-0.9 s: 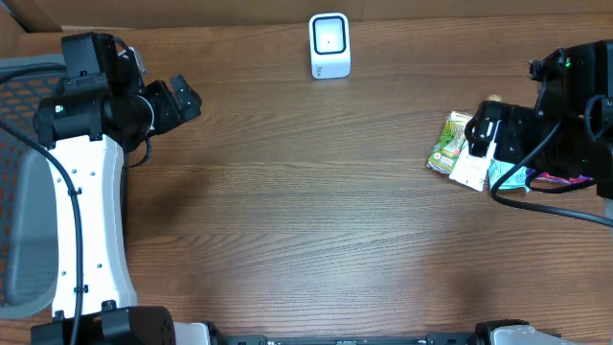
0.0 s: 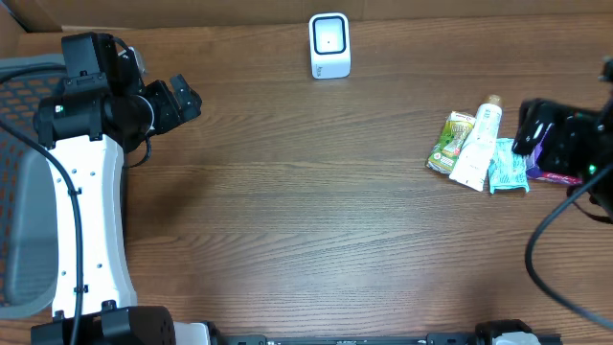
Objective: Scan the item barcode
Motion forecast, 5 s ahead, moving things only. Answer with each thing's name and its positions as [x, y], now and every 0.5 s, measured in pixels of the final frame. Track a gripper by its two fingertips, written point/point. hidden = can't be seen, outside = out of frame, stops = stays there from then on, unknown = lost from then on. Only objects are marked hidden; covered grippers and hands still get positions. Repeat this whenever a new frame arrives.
robot's left gripper: [151, 126]/[195, 102] [151, 126]/[195, 102] [151, 126]/[195, 102] [151, 126]/[196, 102] [151, 126]/[196, 102] [151, 126]/[195, 102] [145, 112]/[194, 90] [132, 135]/[195, 131] [160, 179]/[219, 183] [171, 192]/[227, 198] [179, 199]/[232, 205]
robot's right gripper: [525, 103]/[600, 118] [512, 104]/[581, 111] [474, 171]/[530, 171] [469, 187]/[521, 188] [456, 194]/[507, 192] stops

